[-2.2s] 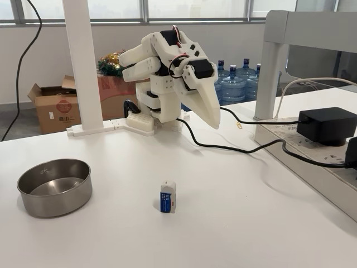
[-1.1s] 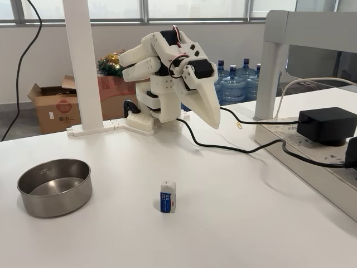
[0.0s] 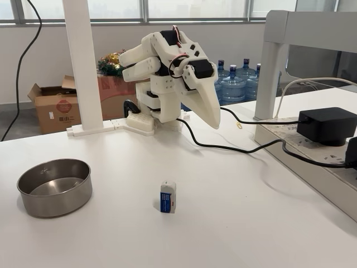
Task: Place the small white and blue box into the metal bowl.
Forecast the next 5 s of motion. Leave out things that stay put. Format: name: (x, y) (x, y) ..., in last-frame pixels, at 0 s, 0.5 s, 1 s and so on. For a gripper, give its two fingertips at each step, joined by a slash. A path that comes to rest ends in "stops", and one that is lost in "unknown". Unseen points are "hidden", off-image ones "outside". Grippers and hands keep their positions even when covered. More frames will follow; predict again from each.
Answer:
gripper: (217, 129)/(217, 128) (214, 131)/(215, 131) (204, 121)/(204, 120) (178, 156)/(177, 156) (178, 161)/(178, 161) (171, 165)/(153, 167) (173, 180)/(146, 182) (180, 181)/(147, 185) (187, 189)/(151, 194) (188, 197)/(151, 201) (176, 199)/(139, 203)

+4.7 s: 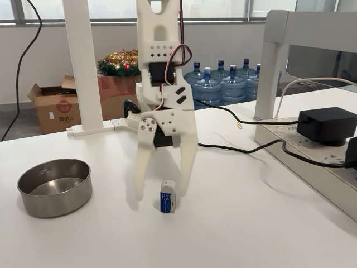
small white and blue box: (168, 197) (166, 197) (166, 197) (166, 197) (166, 197) (166, 197) (170, 196) (161, 181) (116, 151) (81, 140) (71, 154)
gripper: (181, 198)/(144, 202) (175, 200)/(139, 203) (178, 200)/(142, 204) (185, 204)/(156, 208) (177, 204)/(149, 207) (178, 204)/(151, 207) (178, 203)/(165, 205) (172, 194)/(159, 196) (121, 140)/(108, 139) (69, 130)/(58, 128) (60, 139)/(51, 137)

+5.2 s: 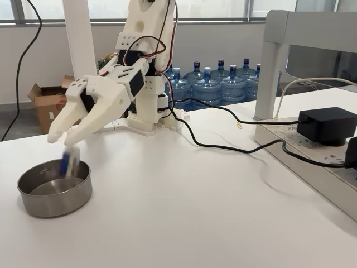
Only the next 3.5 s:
small white and blue box: (70, 162) (67, 172) (65, 183) (64, 187) stops
gripper: (60, 139)/(48, 136) (60, 139)/(45, 136) (117, 150)/(116, 150) (217, 144)/(216, 144) (239, 117)/(238, 117) (224, 117)/(224, 116) (213, 128)/(213, 128) (213, 128)/(213, 128)

